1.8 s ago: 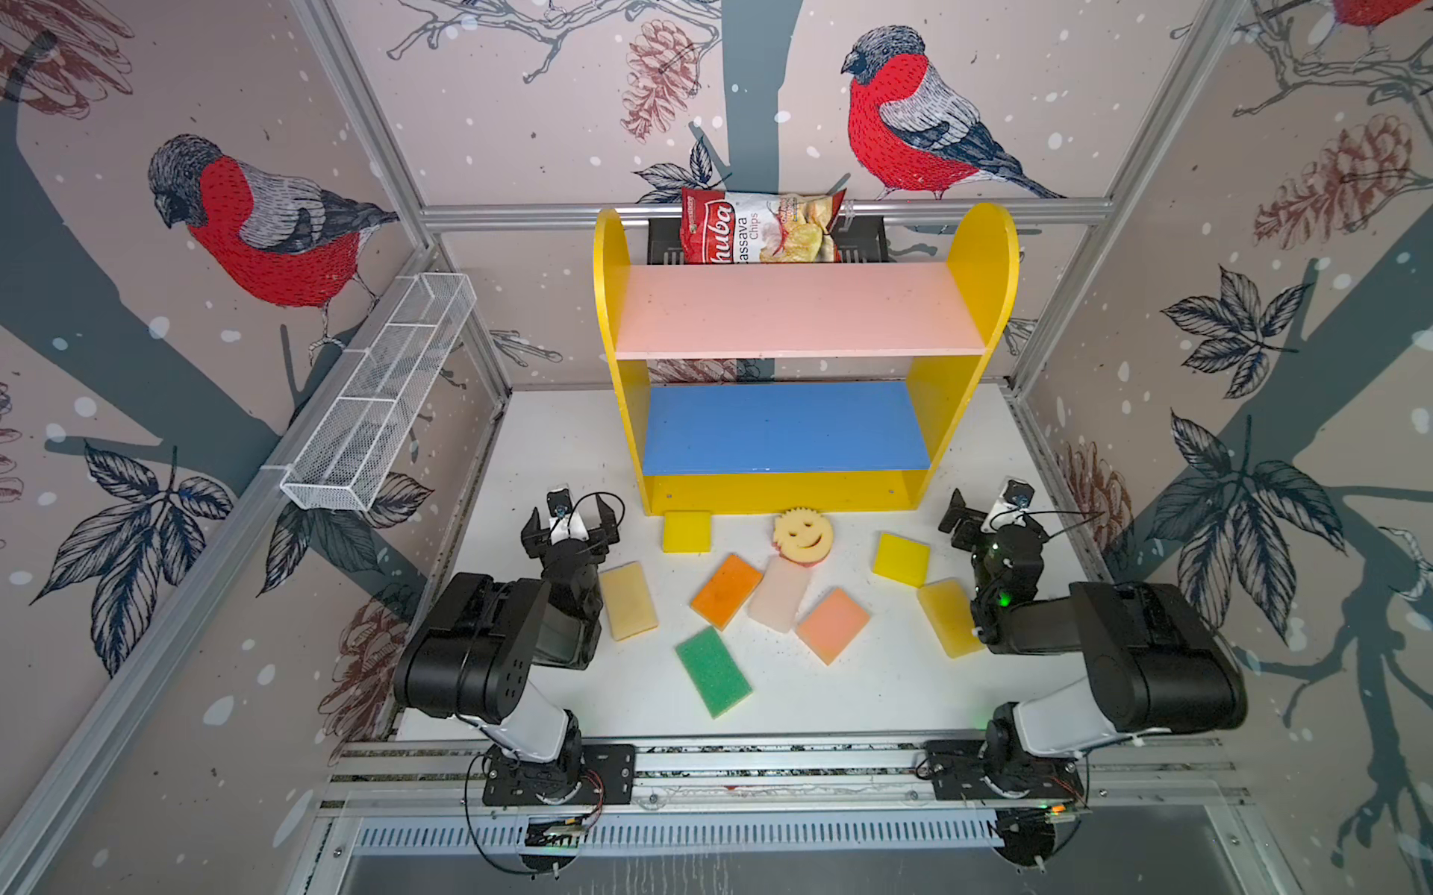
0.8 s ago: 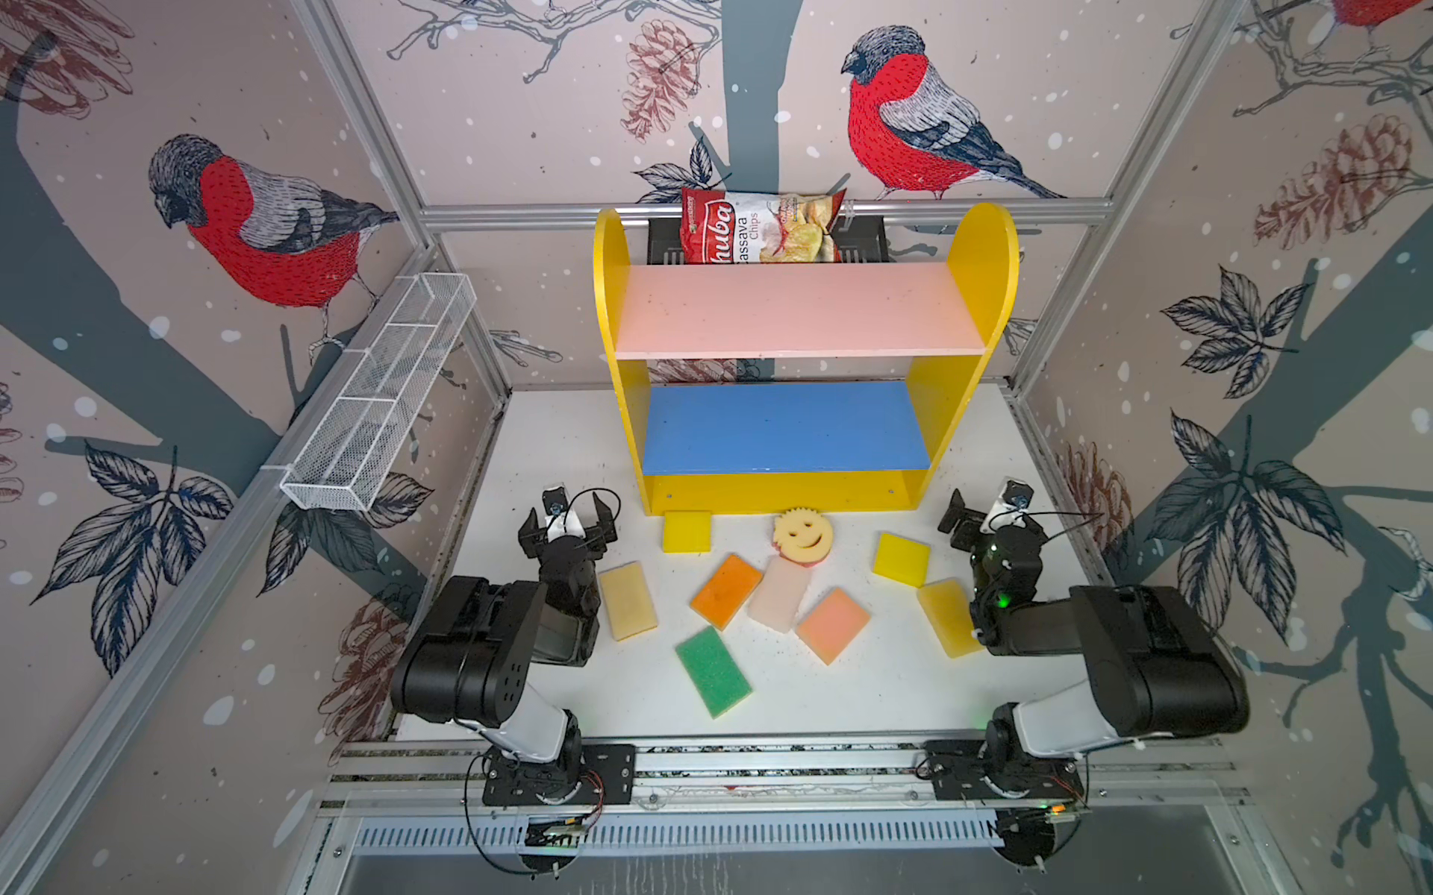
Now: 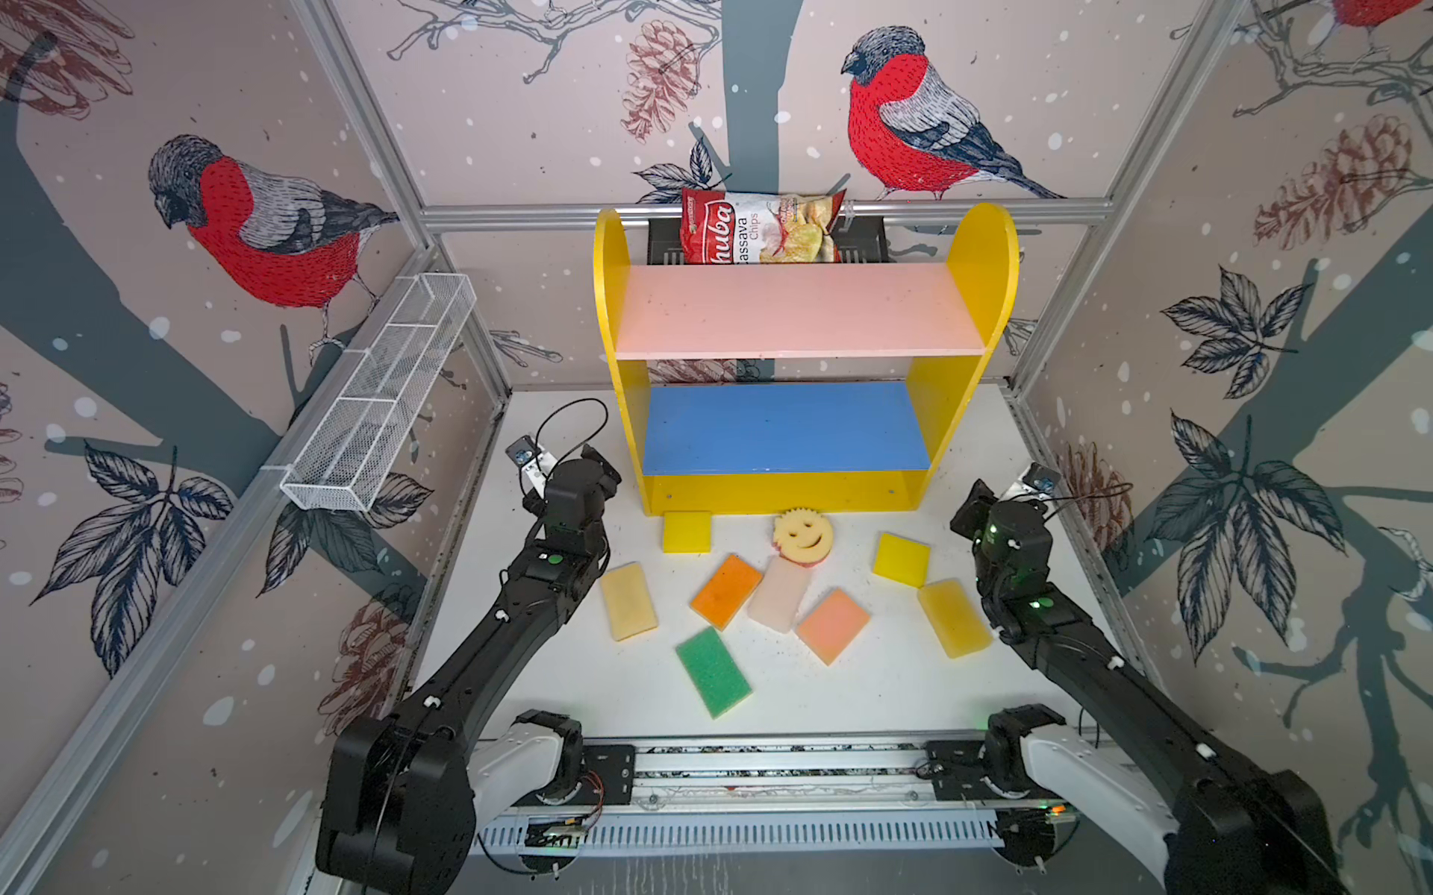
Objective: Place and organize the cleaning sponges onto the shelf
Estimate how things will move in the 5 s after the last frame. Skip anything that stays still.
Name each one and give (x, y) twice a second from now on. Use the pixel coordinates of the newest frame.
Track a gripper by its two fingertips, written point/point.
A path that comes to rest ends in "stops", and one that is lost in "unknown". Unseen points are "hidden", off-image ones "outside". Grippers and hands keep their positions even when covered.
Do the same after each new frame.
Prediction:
robot's left gripper: (548, 476)/(588, 447) (581, 479)/(603, 465) (619, 484)/(620, 483) (627, 474)/(629, 473) (632, 467)/(633, 467) (631, 466)/(633, 465) (636, 460)/(637, 459) (641, 450)/(642, 449) (629, 464)/(643, 457) (604, 482)/(638, 464) (615, 504)/(646, 488)
robot's right gripper: (978, 482)/(1000, 493) (958, 474)/(959, 475) (942, 471)/(942, 472) (936, 463)/(937, 463) (934, 456)/(935, 457) (926, 478)/(927, 479) (916, 464)/(917, 465) (916, 457)/(917, 458) (888, 479)/(892, 480) (810, 526)/(819, 526) (751, 562)/(756, 560)

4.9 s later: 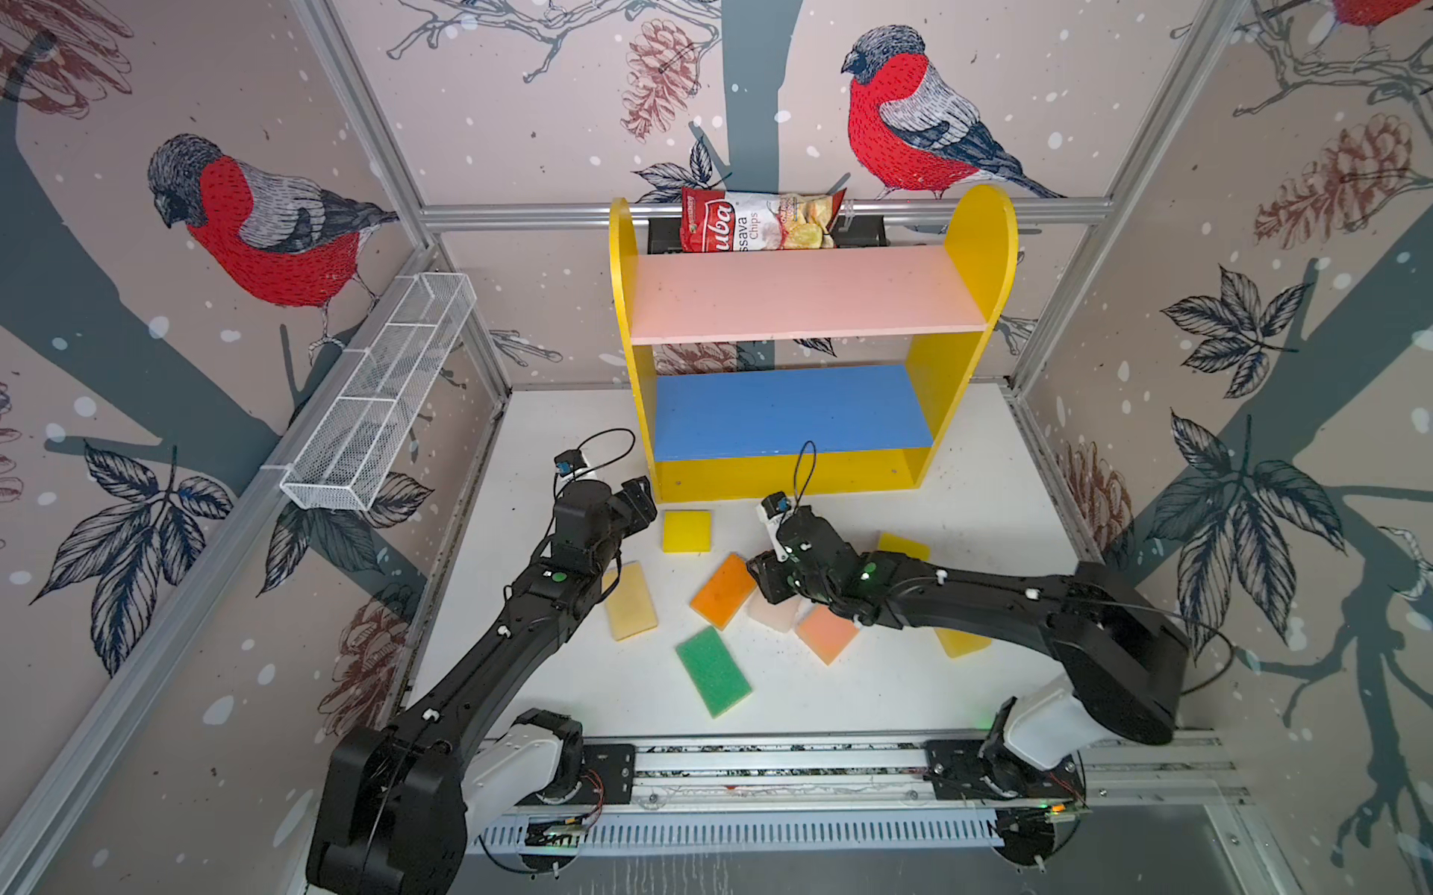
small yellow sponge: (685, 533) (685, 533) (685, 533) (685, 533) hidden hidden hidden hidden (636, 515) stops
robot's left gripper: (613, 496)/(646, 480) (633, 530)/(661, 515) (651, 528)/(678, 515) (718, 511)/(719, 511) (740, 526)/(742, 525) (684, 541)/(685, 541) (644, 538)/(645, 537) (657, 537)/(672, 531) (679, 569)/(704, 561) (705, 586)/(726, 581) (719, 569)/(721, 568)
robot's right gripper: (749, 564)/(768, 557) (754, 527)/(755, 527) (848, 526)/(849, 526) (832, 506)/(833, 506) (839, 507)/(841, 507) (841, 512)/(844, 513) (834, 515)/(838, 515) (801, 524)/(808, 524) (791, 532)/(799, 532) stops

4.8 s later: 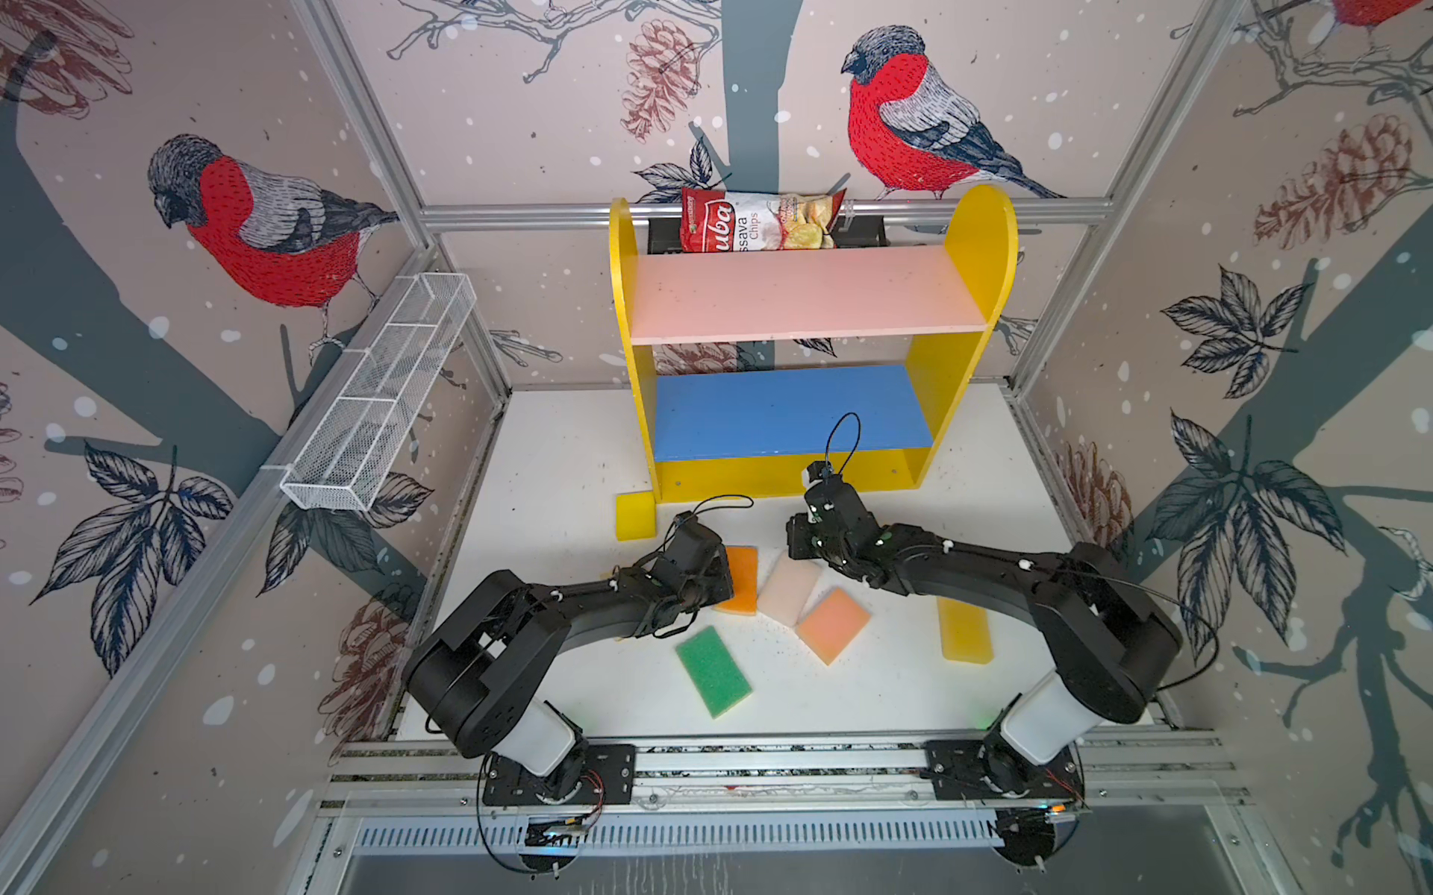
orange sponge: (737, 580) (710, 539) (714, 526) (710, 516) (692, 515) (689, 506) (687, 497) (685, 491) stops
robot's left gripper: (723, 579)/(725, 579) (695, 539)/(697, 539) (692, 522)/(694, 521) (679, 519)/(706, 511) (663, 538)/(697, 528) (696, 560)/(700, 558) (703, 549)/(705, 549) (699, 518)/(700, 518) (684, 519)/(696, 514) (653, 527)/(678, 511) (673, 517)/(689, 503)

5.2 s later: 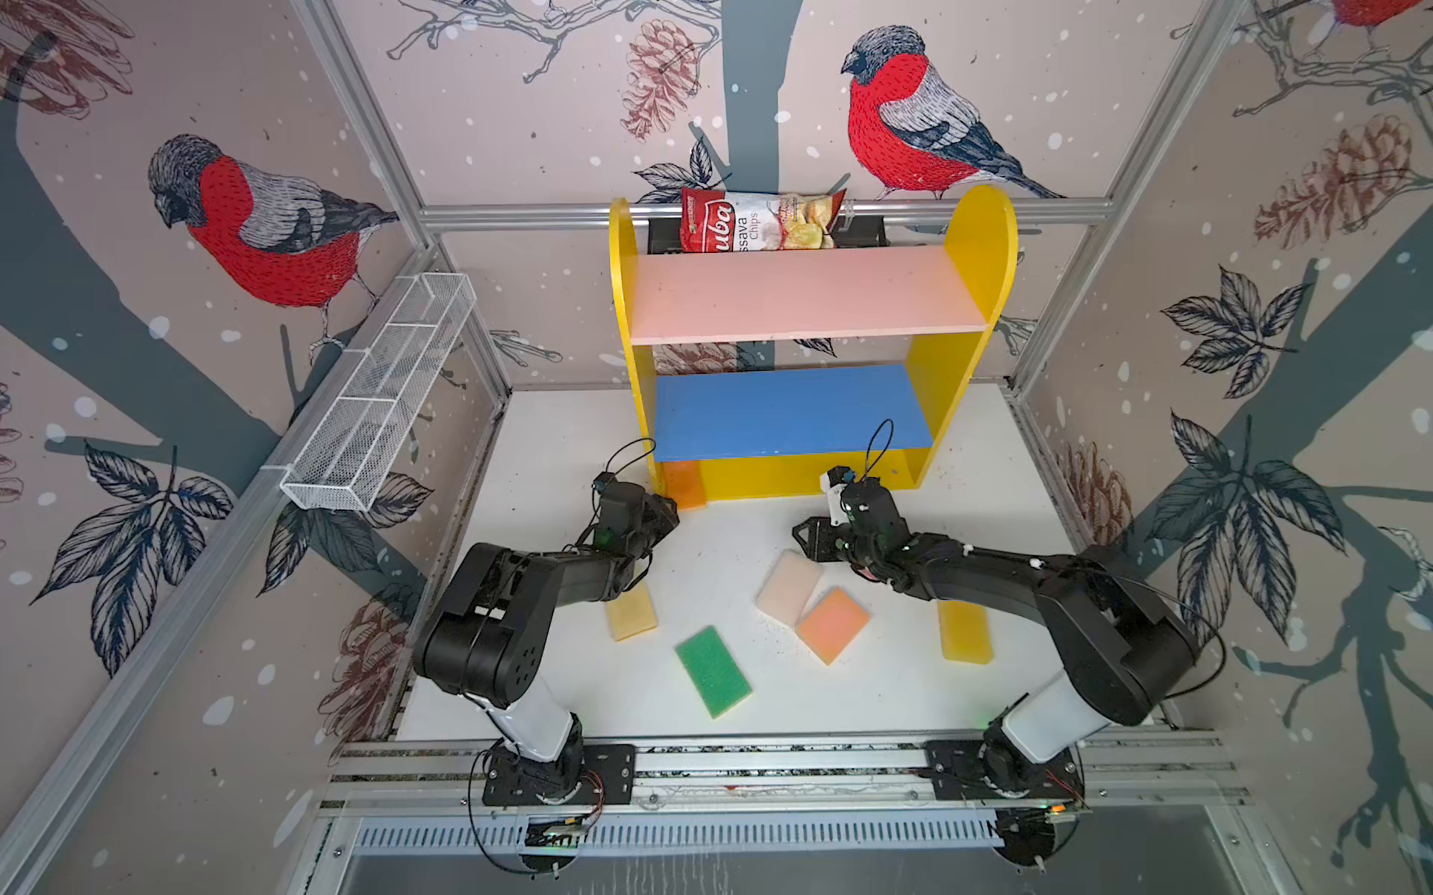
orange sponge: (683, 481) (683, 481) (683, 481) (684, 481) (685, 481) (688, 483) (693, 484) (694, 481) (699, 481) (711, 481) (721, 481)
robot's left gripper: (657, 517)/(673, 502) (634, 512)/(654, 495) (670, 529)/(689, 513) (674, 516)/(689, 501) (681, 508)/(686, 503) (689, 510)/(693, 507) (687, 510)/(695, 503) (680, 511)/(699, 495) (687, 501)/(693, 496) (697, 506)/(699, 505) (712, 501)/(714, 500)

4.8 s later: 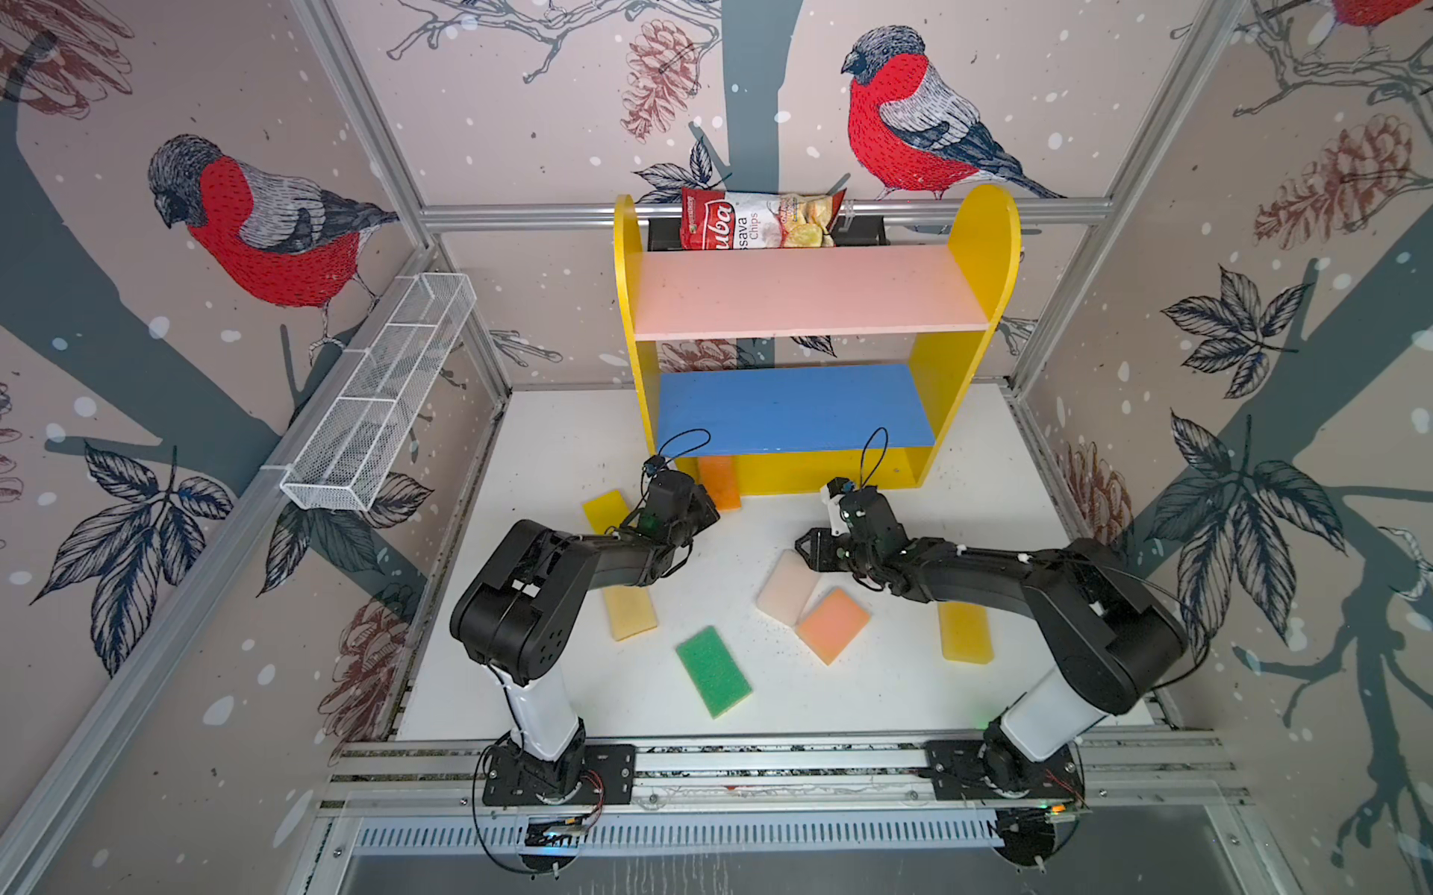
robot's left gripper: (709, 500)/(711, 499) (703, 507)/(722, 496) (695, 510)/(717, 497) (732, 524)/(733, 523) (732, 519)/(733, 518) (714, 502)/(715, 501) (696, 505)/(697, 505) (702, 517)/(703, 516) (704, 514)/(705, 513) (697, 499)/(698, 498) (690, 493)/(690, 492)

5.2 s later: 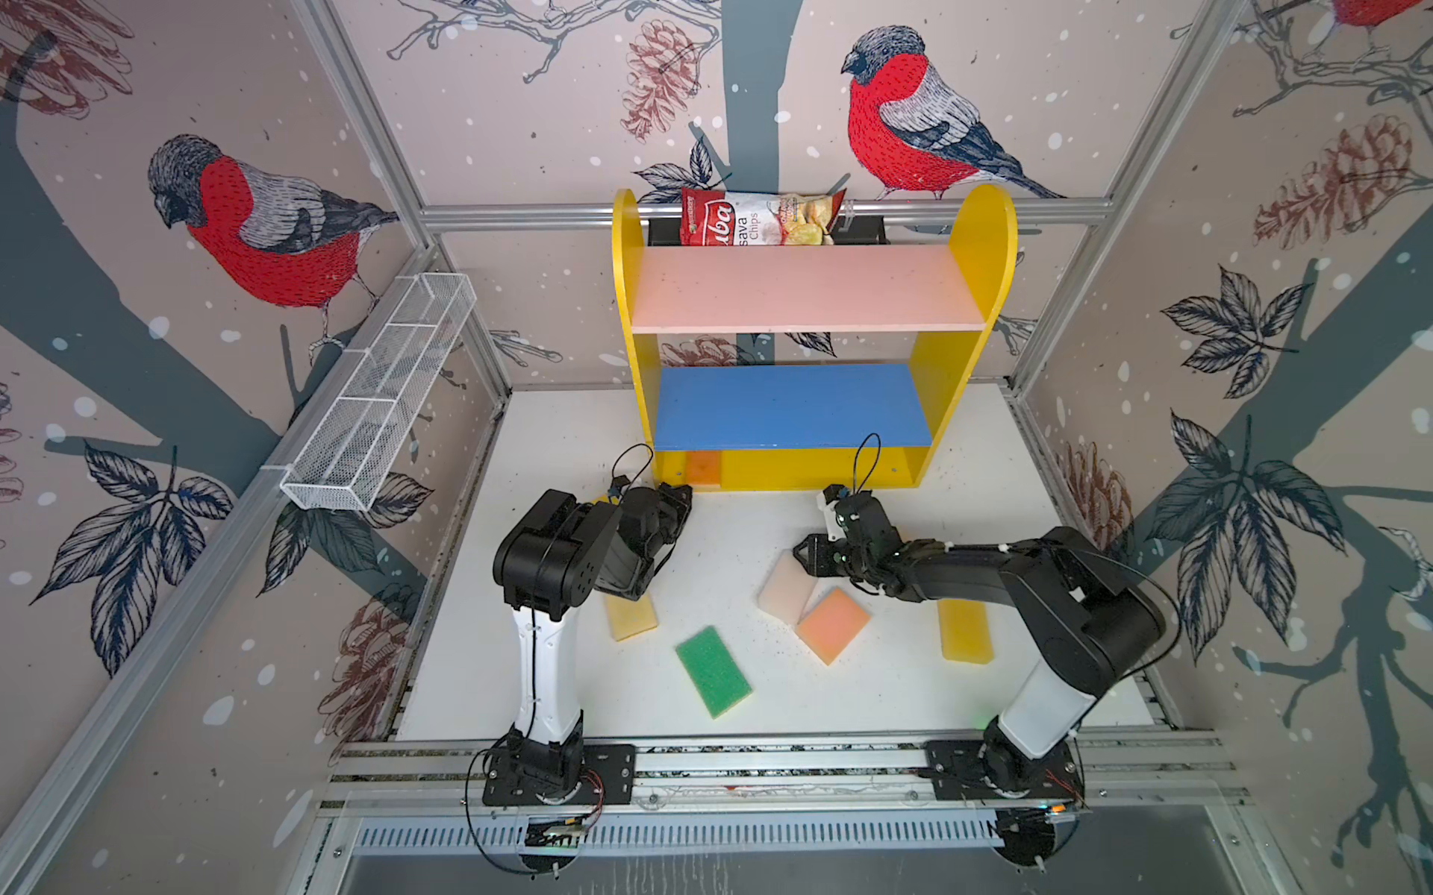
green sponge: (714, 671) (714, 671) (714, 671) (714, 671) (714, 671) (714, 671) (714, 671) (716, 661) (728, 611) (746, 541) (779, 517)
robot's left gripper: (689, 491)/(689, 490) (695, 489)/(696, 488) (693, 494)/(694, 493) (683, 484)/(684, 482) (659, 489)/(673, 477) (651, 579)/(671, 566) (626, 597)/(640, 580) (649, 597)/(658, 582) (645, 608)/(659, 591) (625, 604)/(648, 583) (607, 588)/(636, 566)
robot's right gripper: (795, 552)/(811, 553) (793, 550)/(809, 551) (793, 551)/(809, 551) (795, 544)/(812, 543) (823, 558)/(849, 559) (830, 607)/(854, 605) (726, 669)/(753, 640) (719, 676)/(741, 653) (737, 616)/(739, 615) (756, 549)/(757, 548) (796, 517)/(797, 517)

